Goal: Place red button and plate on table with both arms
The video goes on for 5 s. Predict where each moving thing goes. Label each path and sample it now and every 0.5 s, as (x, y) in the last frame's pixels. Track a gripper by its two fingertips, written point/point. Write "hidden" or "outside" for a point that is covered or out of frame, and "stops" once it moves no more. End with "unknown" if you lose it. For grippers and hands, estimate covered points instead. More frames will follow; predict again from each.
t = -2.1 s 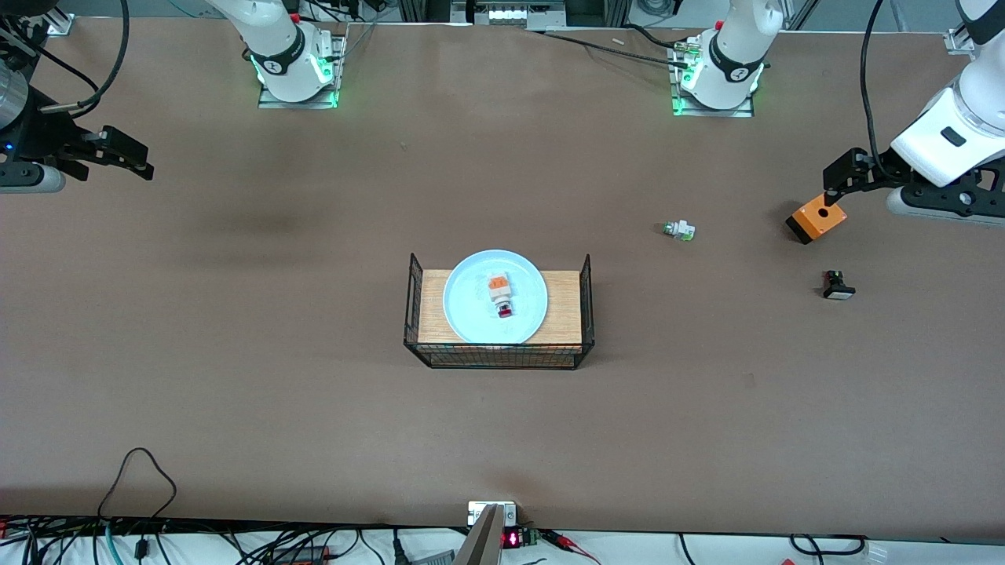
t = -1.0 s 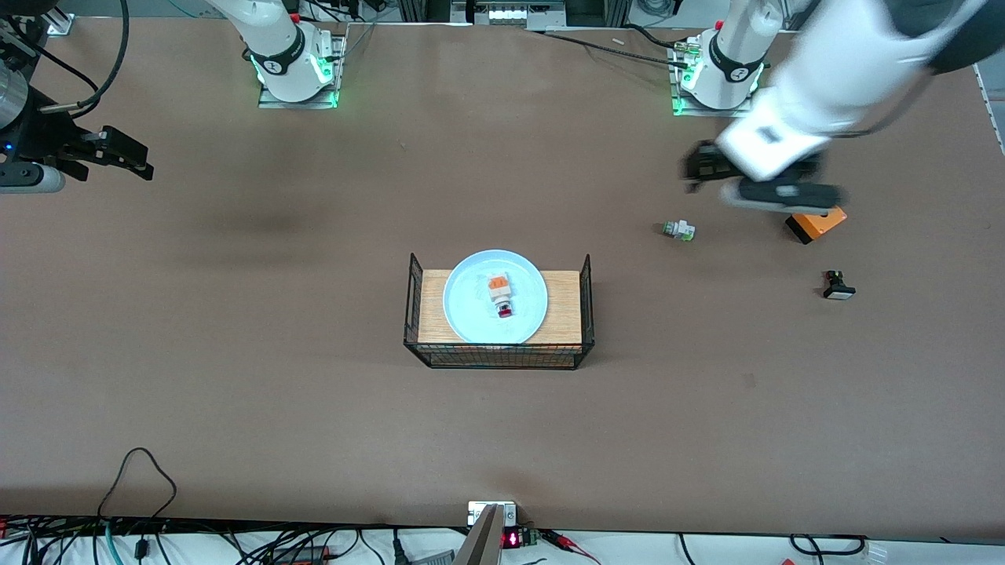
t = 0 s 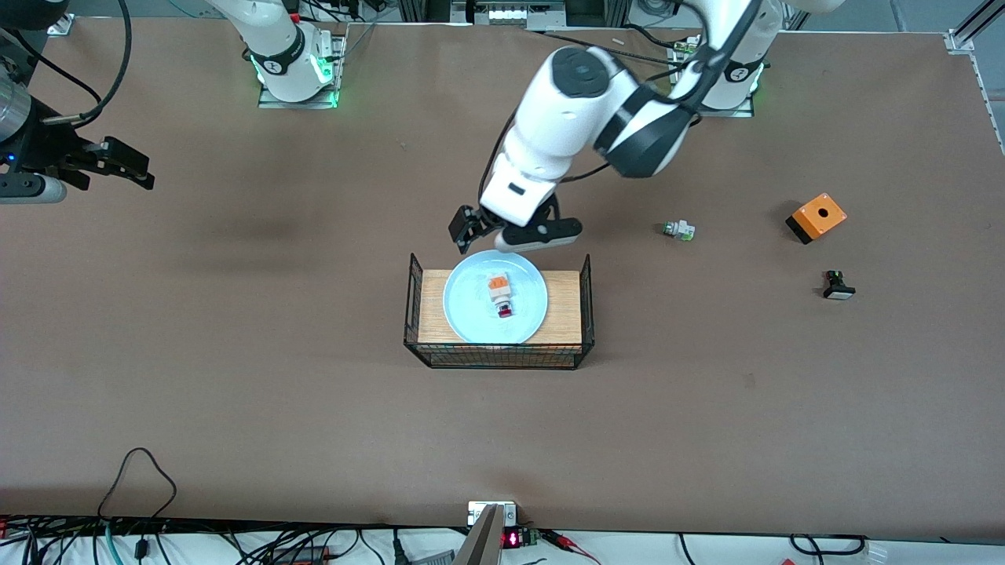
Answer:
red push button with white and orange body: (501, 295) (501, 295) (501, 295) (501, 295) (514, 289) (593, 272) (681, 276) (750, 296) (744, 310) (729, 310) (730, 309)
robot's left gripper: (463, 249)/(510, 241) (479, 280)/(526, 273) (481, 291)/(523, 285) (486, 294)/(509, 290) (493, 295)/(514, 291) (567, 259)/(592, 254) (695, 268)/(722, 270) (758, 289)/(782, 295) (733, 306)/(752, 312) (719, 306)/(745, 315) (741, 300)/(789, 313)
robot's right gripper: (89, 184)/(149, 184) (92, 192)/(151, 191) (92, 192)/(151, 192) (88, 196)/(147, 196) (91, 201)/(150, 201) (116, 198)/(170, 205) (281, 189)/(329, 207) (423, 217)/(459, 247) (459, 244)/(487, 278) (465, 257)/(480, 276) (474, 265)/(475, 266)

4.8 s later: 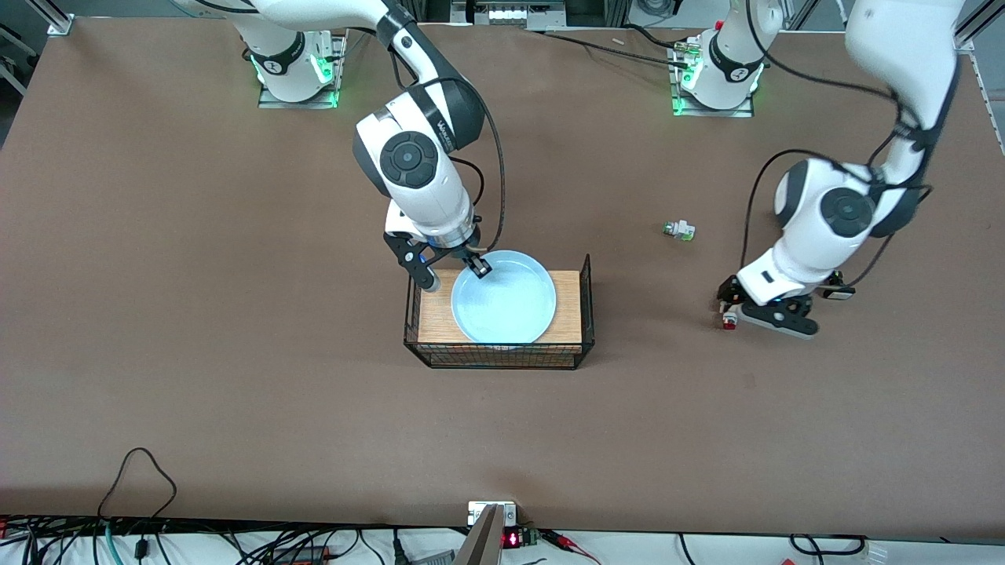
light blue plate: (504, 298) (498, 275) (478, 254) (365, 281) (289, 280) (262, 289) (268, 293) stops
robot's left gripper: (725, 309)/(769, 322) (771, 253)/(826, 265) (822, 211)/(888, 222) (835, 200)/(903, 209) (830, 198)/(898, 208) (832, 198)/(900, 208) (831, 197)/(898, 207) (831, 197)/(899, 207) (832, 197)/(900, 207) (835, 197)/(903, 206) (840, 196)/(909, 206)
robot's right gripper: (473, 265)/(475, 267) (473, 256)/(474, 257) (445, 208)/(446, 209) (315, 250)/(316, 250) (221, 256)/(223, 257) (209, 287)/(210, 287) (223, 293)/(226, 293) (198, 274)/(230, 276) (166, 236)/(217, 241) (74, 204)/(134, 209) (76, 193)/(135, 198)

